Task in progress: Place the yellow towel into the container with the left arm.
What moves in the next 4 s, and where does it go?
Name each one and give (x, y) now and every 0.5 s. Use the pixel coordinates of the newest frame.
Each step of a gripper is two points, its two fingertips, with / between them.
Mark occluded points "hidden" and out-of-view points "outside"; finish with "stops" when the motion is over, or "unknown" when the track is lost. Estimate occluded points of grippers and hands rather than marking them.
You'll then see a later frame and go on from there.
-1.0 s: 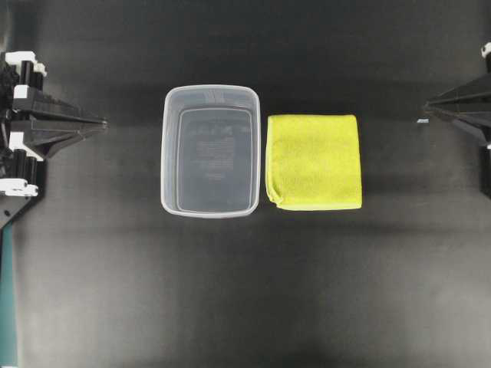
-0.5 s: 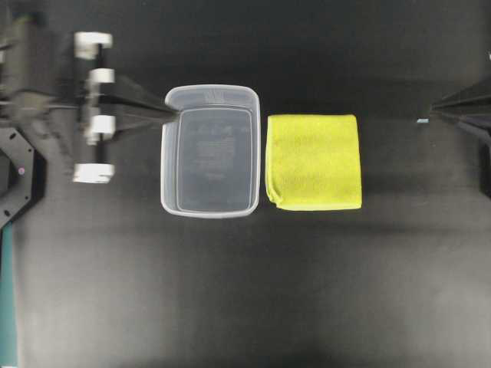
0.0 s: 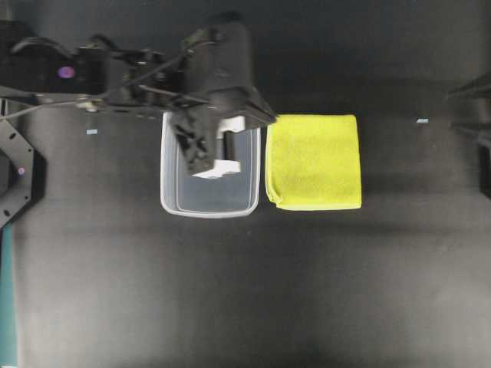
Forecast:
yellow towel: (314, 162) (314, 162) (314, 162) (317, 163) (316, 159) (279, 135) (256, 142) (233, 149) (216, 154)
robot's left gripper: (278, 111)/(278, 117) (320, 100)/(324, 158) (318, 134)/(322, 182) (321, 153)/(323, 187) (342, 159)/(342, 167) (267, 113)/(268, 123) (217, 119)/(218, 128) (213, 121)/(213, 131) (215, 100)/(218, 156)
robot's right gripper: (460, 128)/(456, 85) (478, 133)/(472, 70) (486, 131)/(480, 67) (489, 130)/(484, 66) outside outside stops

